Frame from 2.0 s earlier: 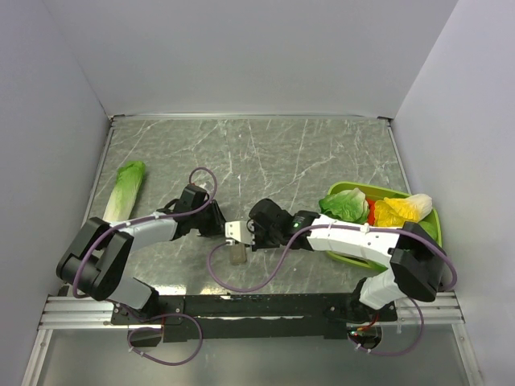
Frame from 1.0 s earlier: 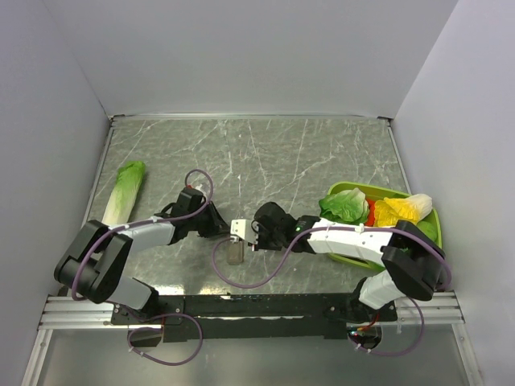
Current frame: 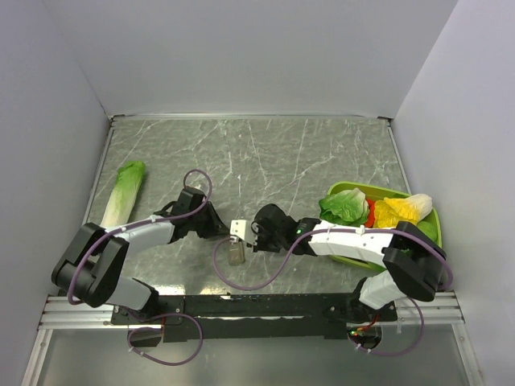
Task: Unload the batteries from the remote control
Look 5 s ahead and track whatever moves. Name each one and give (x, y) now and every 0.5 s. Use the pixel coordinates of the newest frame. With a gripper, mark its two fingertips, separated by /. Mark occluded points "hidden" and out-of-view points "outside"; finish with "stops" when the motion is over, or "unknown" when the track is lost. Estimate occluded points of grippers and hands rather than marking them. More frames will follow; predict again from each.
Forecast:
robot's left gripper: (226, 231)/(228, 230) (226, 232)/(228, 231) (223, 234)/(227, 232) (221, 232)/(228, 229) (215, 233)/(223, 230) (212, 232)/(220, 229) (213, 231)/(220, 228) (218, 233)/(218, 232) stops

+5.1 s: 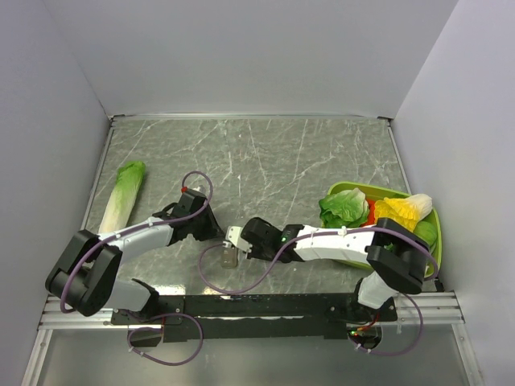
grey remote control: (230, 248) (230, 248) (230, 248) (231, 247) hidden hidden hidden hidden (248, 249) (251, 252) (250, 254)
thin clear screwdriver: hidden hidden hidden (274, 220) (293, 206) (296, 203) stops
robot's left gripper: (220, 234)/(223, 233) (220, 234)/(223, 233) (216, 236)/(225, 233) (222, 243)/(243, 242) (220, 256)/(241, 256) (221, 255)/(237, 255) (223, 253)/(238, 253) (237, 258)/(250, 257) (246, 259)/(253, 254) (250, 264)/(252, 254) (250, 266)/(252, 254)
robot's right gripper: (265, 250)/(266, 248) (258, 249)/(258, 246) (265, 241)/(266, 239) (293, 236)/(294, 234) (299, 226)/(301, 224) (301, 224)/(303, 222) (304, 222)/(306, 220) stops

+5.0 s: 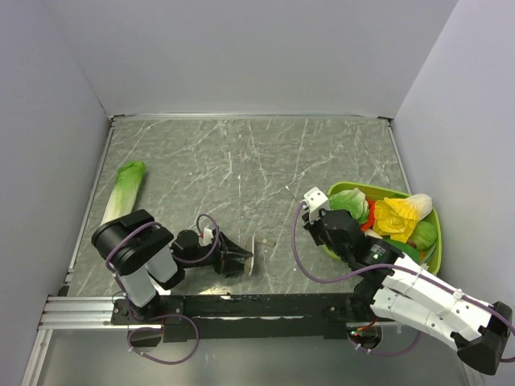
grey remote control: (250, 255) (246, 239) (243, 225) (243, 216) (234, 210) (226, 236) (229, 240) stops
thin clear screwdriver: (296, 199) (295, 200) (280, 227) (280, 226) (284, 219) (287, 217) (291, 221) (292, 221) (283, 230) (251, 242) (249, 244)
robot's left gripper: (250, 266)/(253, 255) (248, 249)/(248, 237) (247, 236)/(245, 225) (246, 239)/(246, 230) (227, 217)/(237, 212) (221, 244)/(234, 242) (223, 246)/(236, 244) (221, 248)/(237, 246) (221, 235)/(244, 230) (183, 213)/(208, 205) (183, 220)/(208, 215)
robot's right gripper: (307, 220)/(309, 219) (304, 223)/(306, 221) (283, 243)/(284, 241) (286, 240)/(288, 238) (293, 235)/(295, 233) (290, 236)/(292, 235) (290, 233)/(292, 232) (291, 233)/(293, 232) (279, 236)/(281, 235) (251, 252)/(253, 251) (244, 253)/(247, 252)

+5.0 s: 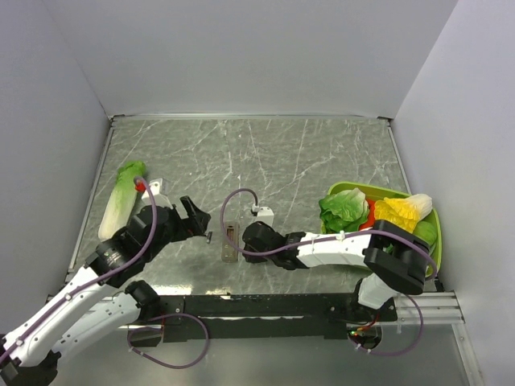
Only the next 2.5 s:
robot's right gripper: (244, 253)/(247, 252) (245, 253)/(248, 253) (248, 253)/(252, 252) (253, 239)/(278, 232) (278, 226)/(303, 220) (284, 225)/(308, 219)

